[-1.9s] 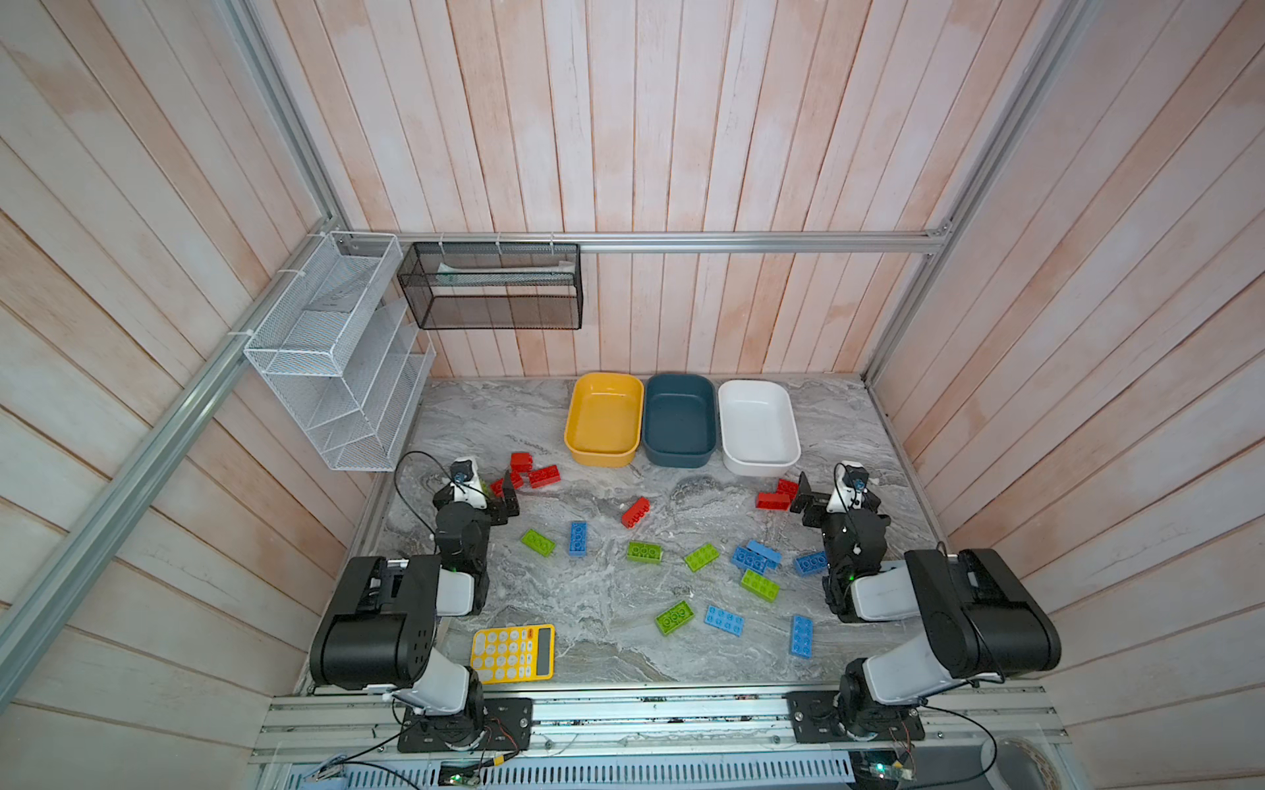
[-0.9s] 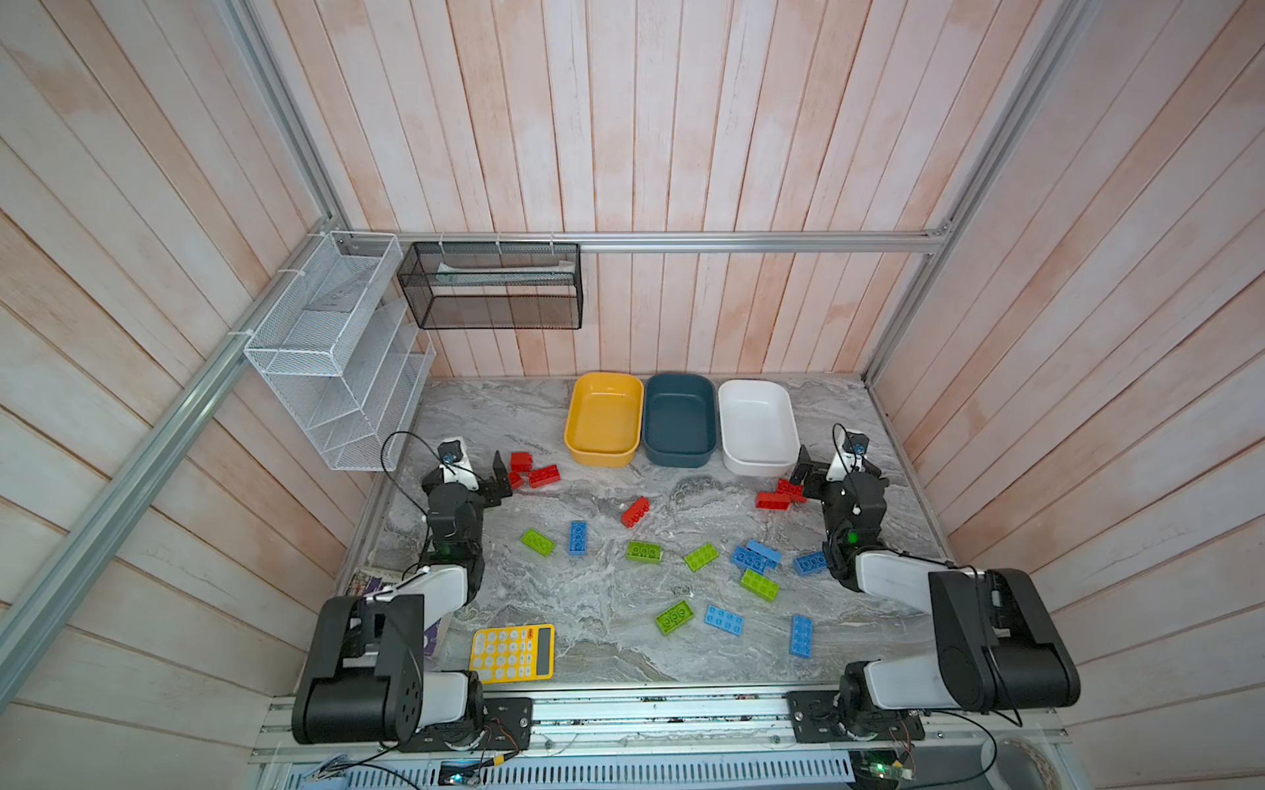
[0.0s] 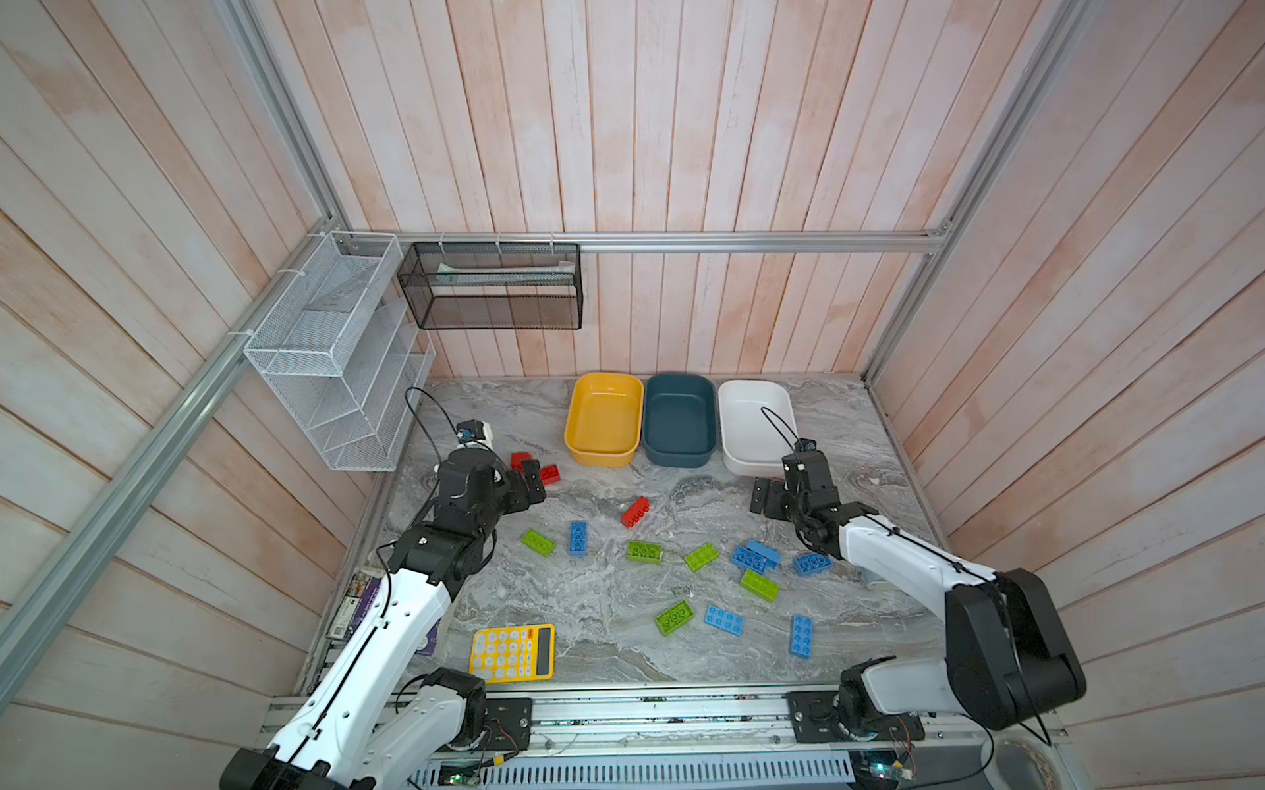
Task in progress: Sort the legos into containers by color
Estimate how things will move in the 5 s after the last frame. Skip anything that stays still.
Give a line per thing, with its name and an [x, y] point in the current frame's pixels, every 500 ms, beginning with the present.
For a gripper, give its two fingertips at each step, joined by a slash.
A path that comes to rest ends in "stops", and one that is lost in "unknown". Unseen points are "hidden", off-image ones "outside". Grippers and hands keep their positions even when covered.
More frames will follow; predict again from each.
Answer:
robot's left gripper: [485, 475]/[537, 464] [495, 485]/[545, 476] [496, 486]/[546, 477] [495, 485]/[545, 477] [495, 485]/[547, 477] [494, 487]/[545, 480] [500, 491]/[551, 484] [506, 498]/[555, 486] [517, 497]/[562, 486] [528, 487]/[568, 477] [534, 479]/[565, 472]
robot's right gripper: [758, 489]/[805, 498] [752, 493]/[796, 503] [756, 494]/[786, 500] [741, 490]/[771, 492] [666, 416]/[694, 414] [606, 410]/[632, 407] [599, 410]/[636, 406] [669, 432]/[711, 426] [697, 492]/[739, 488] stops

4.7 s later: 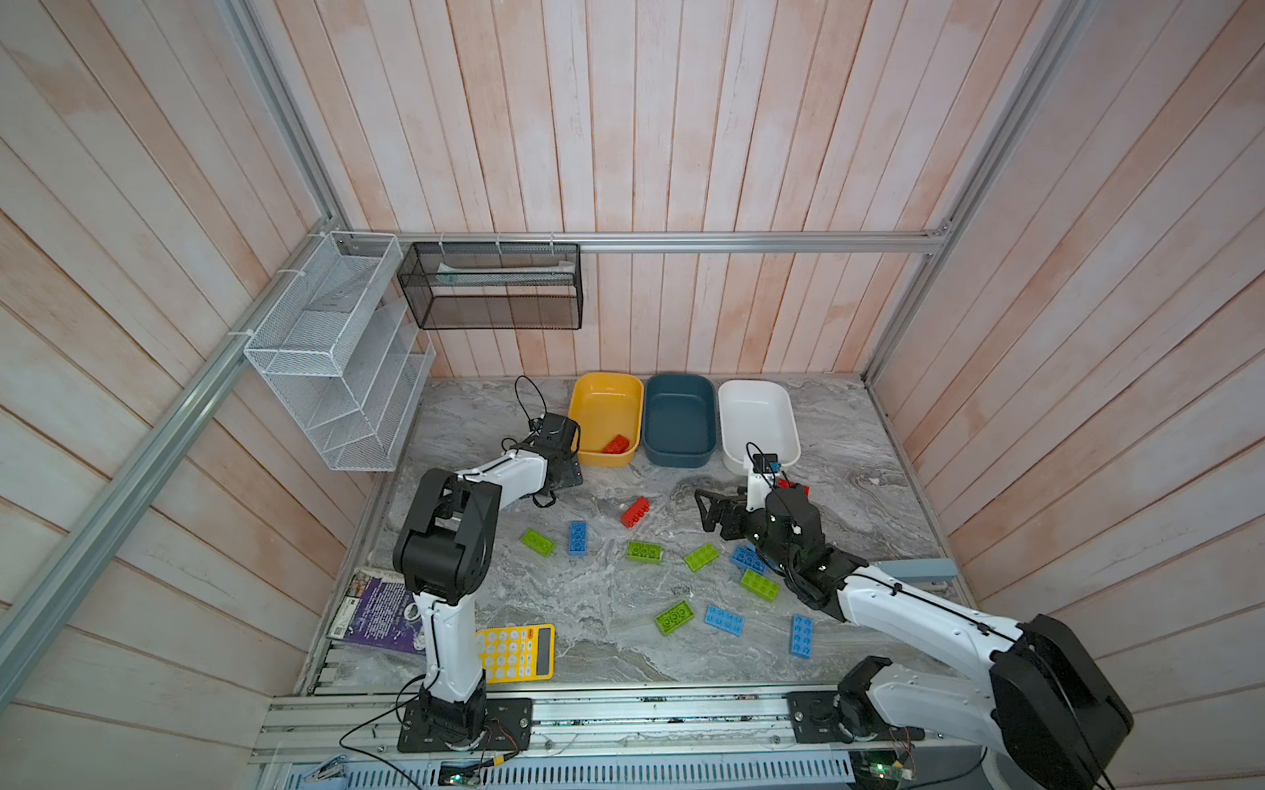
red lego brick: [635, 512] [635, 512] [635, 512] [635, 512] [635, 512] [635, 512] [635, 512] hidden hidden hidden [601, 444]
robot's left gripper: [530, 482]/[568, 474] [536, 477]/[563, 471] [528, 470]/[559, 463] [560, 425]/[589, 422] [579, 415]/[614, 412] [548, 423]/[594, 418] [514, 494]/[564, 488] [510, 501]/[560, 496] [503, 498]/[553, 492] stops
robot's right gripper: [697, 492]/[736, 490] [695, 493]/[734, 491] [693, 496]/[731, 494] [688, 502]/[727, 499] [678, 508]/[718, 502] [632, 522]/[671, 504] [617, 527]/[650, 501] [620, 525]/[646, 504] [622, 517]/[644, 501] [585, 423]/[610, 411] [578, 423]/[612, 411]

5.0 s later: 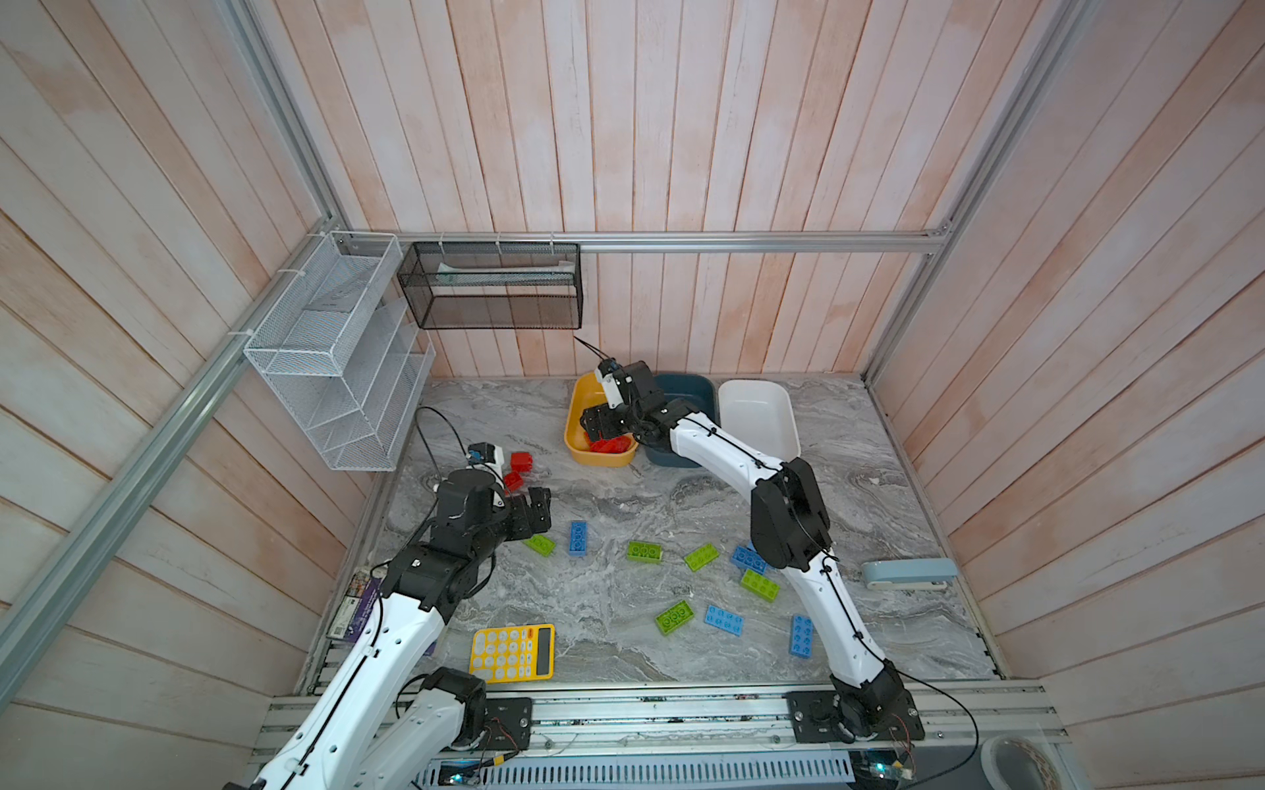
red lego brick: [520, 462] [520, 462] hidden hidden hidden [522, 464] hidden [595, 428] stops
robot's left gripper: [499, 501]/[548, 494] [501, 499]/[546, 491] [500, 469]/[540, 463] [505, 457]/[537, 455] [514, 458]/[534, 458] [523, 444]/[542, 444] [583, 398]/[602, 401] [589, 404]/[617, 409] [585, 405]/[620, 411] [545, 456]/[586, 462] [525, 483]/[568, 488]
robot's right gripper: [578, 423]/[612, 411] [608, 424]/[646, 411] [666, 515]/[701, 501] [662, 524]/[695, 510] [661, 526]/[693, 513] [662, 525]/[694, 512] [664, 521]/[697, 508] [667, 517]/[703, 504] [724, 478]/[765, 483] [770, 489]/[814, 507] [774, 486]/[816, 502]

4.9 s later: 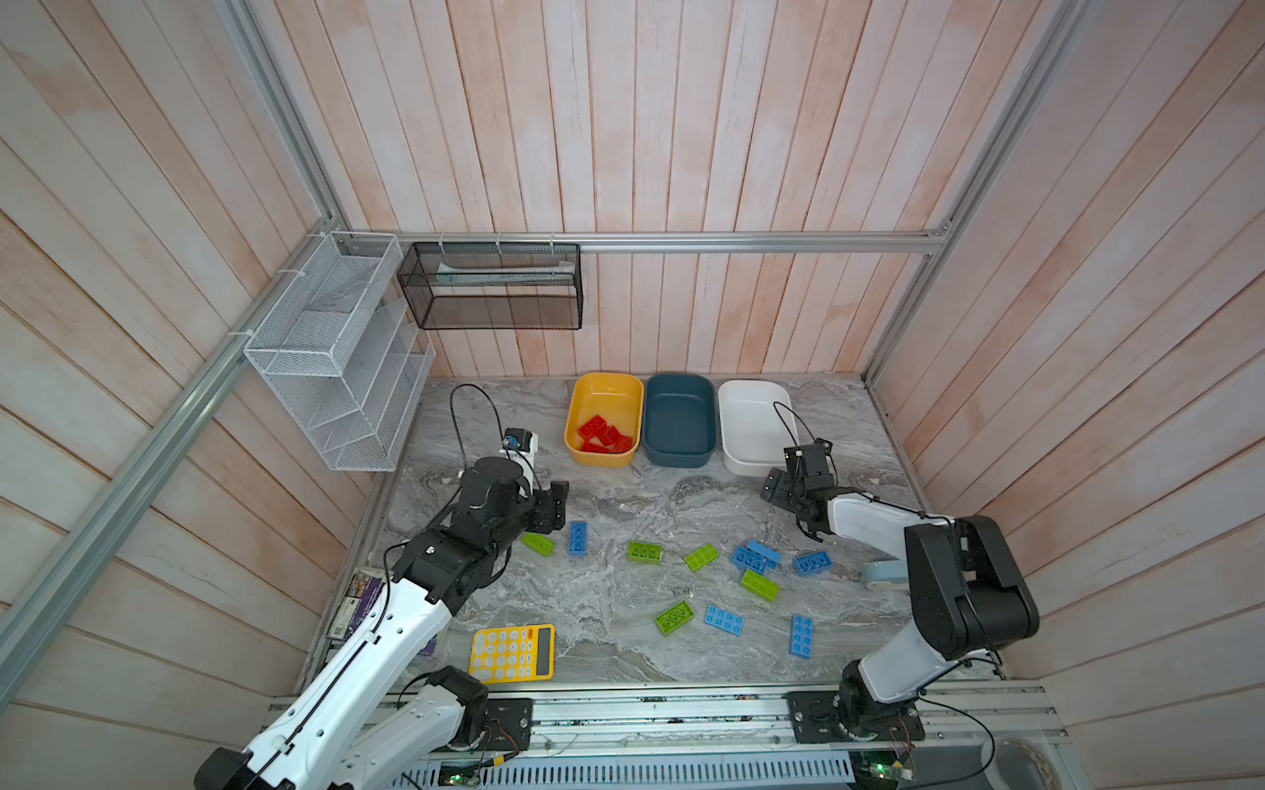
robot's left gripper: [525, 481]/[567, 486] [527, 484]/[569, 489] [526, 484]/[568, 489] [520, 482]/[563, 486] [504, 477]/[548, 479] [502, 478]/[546, 478] [504, 480]/[551, 480] [490, 490]/[539, 481] stops
robot's right gripper: [773, 484]/[817, 502] [770, 482]/[808, 497] [773, 481]/[801, 492] [766, 473]/[797, 481] [674, 438]/[704, 436] [602, 430]/[629, 424] [589, 419]/[625, 411] [642, 452]/[679, 442] [673, 504]/[708, 494] stops

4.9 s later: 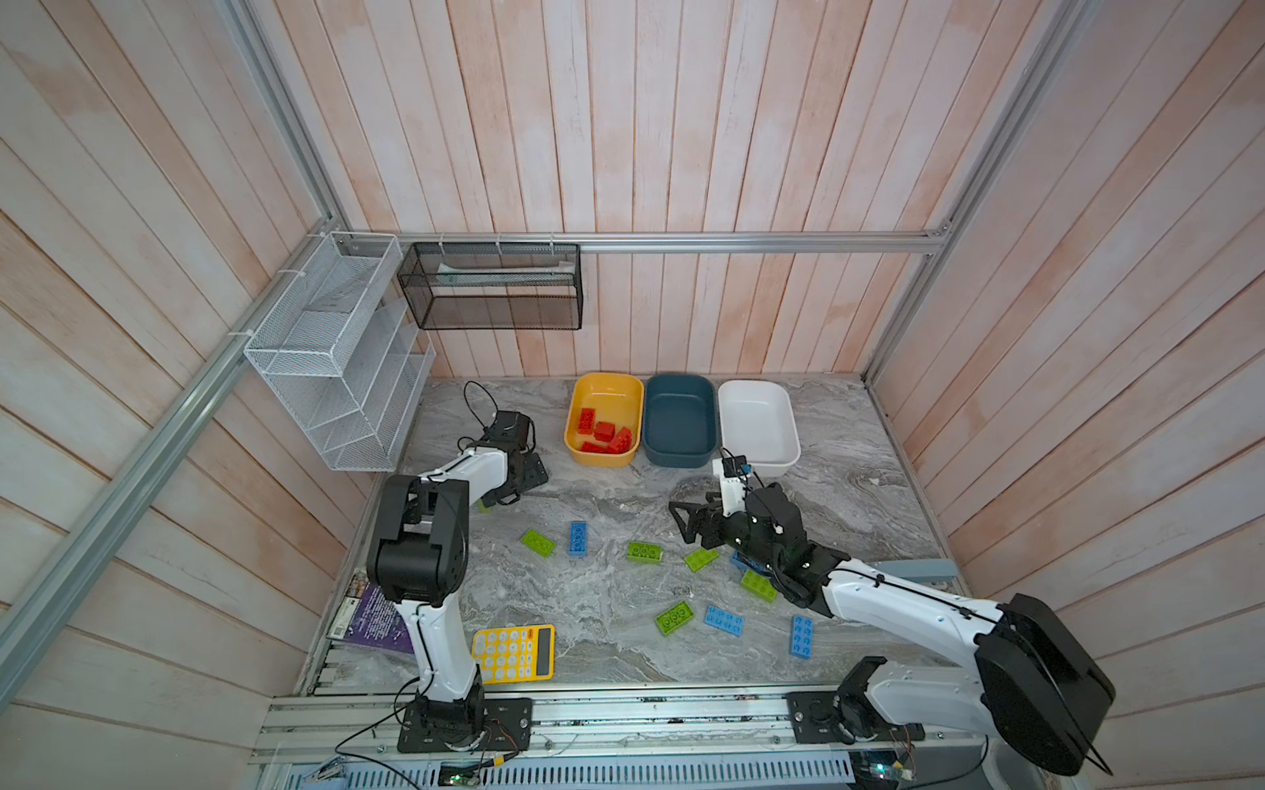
green lego brick: [644, 551] [644, 551] [644, 551] [644, 551] [644, 551] [644, 551] hidden hidden hidden [632, 506] [664, 428]
robot's left gripper: [496, 493]/[534, 477] [498, 486]/[524, 474] [522, 440]/[551, 431] [577, 406]/[605, 402] [582, 406]/[618, 402] [556, 396]/[599, 391] [514, 455]/[562, 451] [506, 483]/[555, 480] stops
robot's right gripper: [670, 504]/[705, 496] [670, 507]/[704, 499] [671, 506]/[705, 498] [671, 506]/[706, 498] [671, 506]/[707, 498] [646, 510]/[682, 497] [621, 556]/[659, 538] [620, 562]/[654, 546] [633, 563]/[647, 556] [625, 539]/[639, 532] [656, 431]/[671, 429]

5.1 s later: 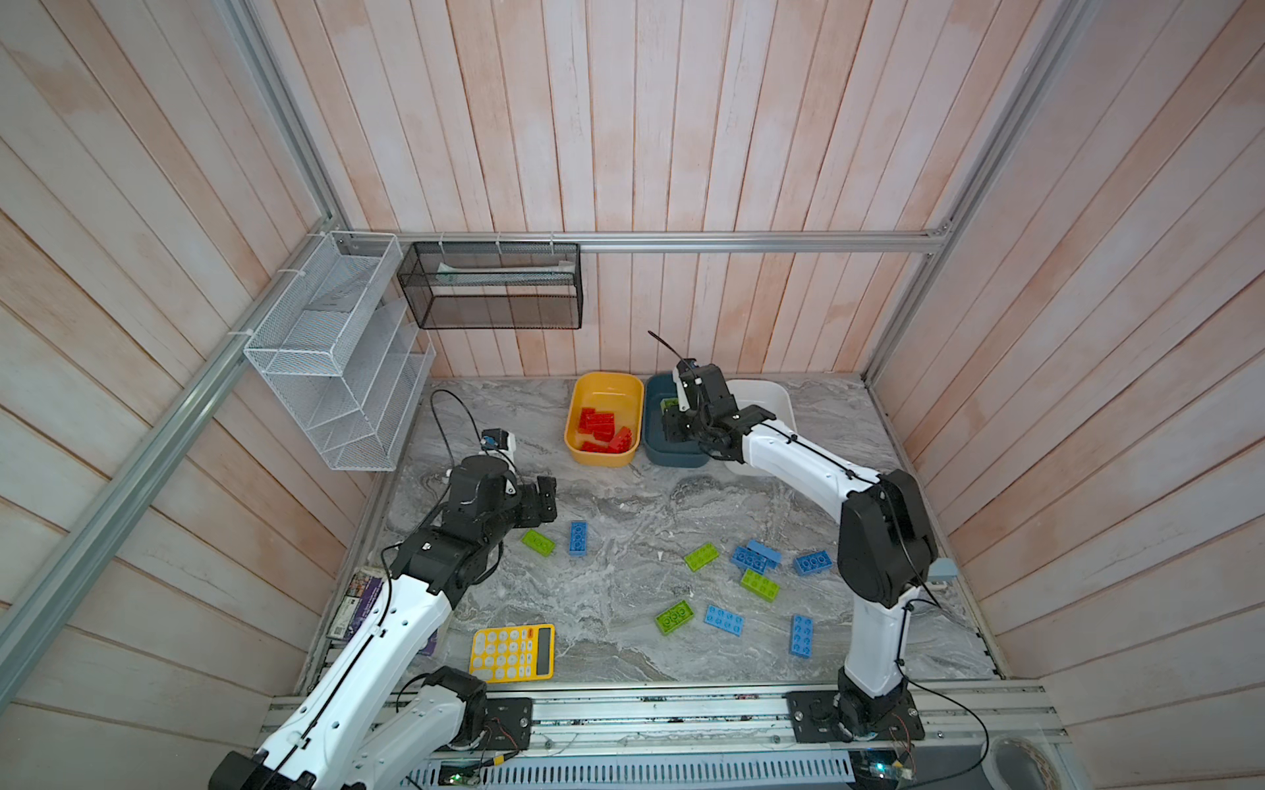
green lego brick: [672, 409] hidden [666, 436] stops
green lego brick: [538, 541] [538, 541] [538, 541] [538, 541] hidden [538, 541] [536, 545] [551, 508] [615, 434] [665, 412] [672, 421]
robot's left gripper: [505, 485]/[554, 483] [507, 487]/[555, 485] [497, 500]/[545, 490] [506, 545]/[544, 526] [508, 560]/[545, 539] [515, 551]/[548, 532] [528, 540]/[540, 534] [546, 497]/[559, 492] [612, 416]/[625, 413] [669, 388]/[682, 387] [673, 403]/[693, 402]
robot's right gripper: [662, 421]/[676, 419] [668, 414]/[686, 413] [672, 416]/[705, 415] [694, 466]/[725, 466] [697, 496]/[727, 495] stops

